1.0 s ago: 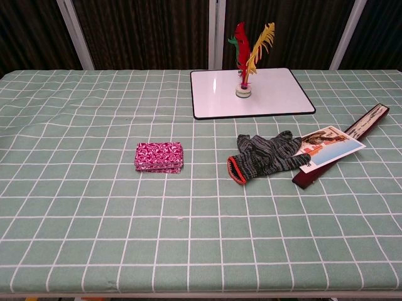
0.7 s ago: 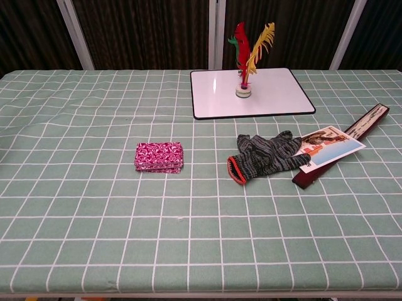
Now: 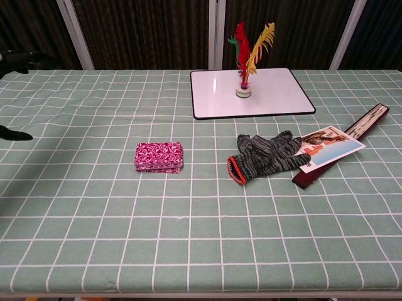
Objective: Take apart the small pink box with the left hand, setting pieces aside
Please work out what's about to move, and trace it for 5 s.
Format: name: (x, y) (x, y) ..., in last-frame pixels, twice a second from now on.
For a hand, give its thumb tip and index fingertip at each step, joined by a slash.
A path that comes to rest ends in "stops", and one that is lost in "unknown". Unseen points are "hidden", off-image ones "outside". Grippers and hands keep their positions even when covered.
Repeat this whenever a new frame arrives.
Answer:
pink patterned card stack: (159, 153) (159, 153) (159, 153) (159, 153) (159, 153) (159, 153) (159, 154) (158, 153) (135, 138) (89, 122) (92, 135)
left robot hand: (32, 138)/(58, 66) (87, 144)/(109, 90) (123, 156)/(141, 108) (147, 167)/(161, 124) (156, 171)/(166, 135) (158, 169)/(165, 140) (158, 167)/(163, 143) (158, 165)/(160, 143) (135, 150)/(136, 128) (91, 134)/(91, 113) (96, 136)/(102, 100)

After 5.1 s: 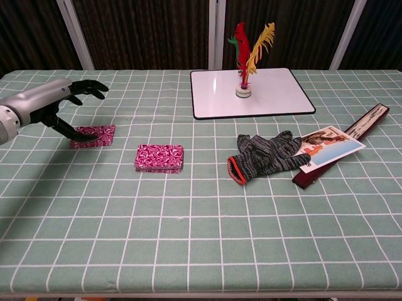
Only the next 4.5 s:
pink patterned card stack: (159, 157) (159, 157) (159, 157) (159, 157) (159, 157) (159, 156) (153, 152) (141, 146) (96, 153) (74, 172)
thin pink patterned card stack: (159, 159) (159, 159) (159, 159) (159, 159) (159, 159) (159, 158) (154, 156) (144, 153) (138, 156) (138, 157)
left robot hand: (97, 137)/(104, 98) (141, 165)/(151, 128) (156, 170)/(162, 138) (158, 172)/(162, 144) (159, 169)/(161, 145) (159, 168)/(160, 145) (152, 164)/(152, 141) (140, 158)/(141, 135) (95, 166)/(97, 141) (67, 183)/(75, 151)

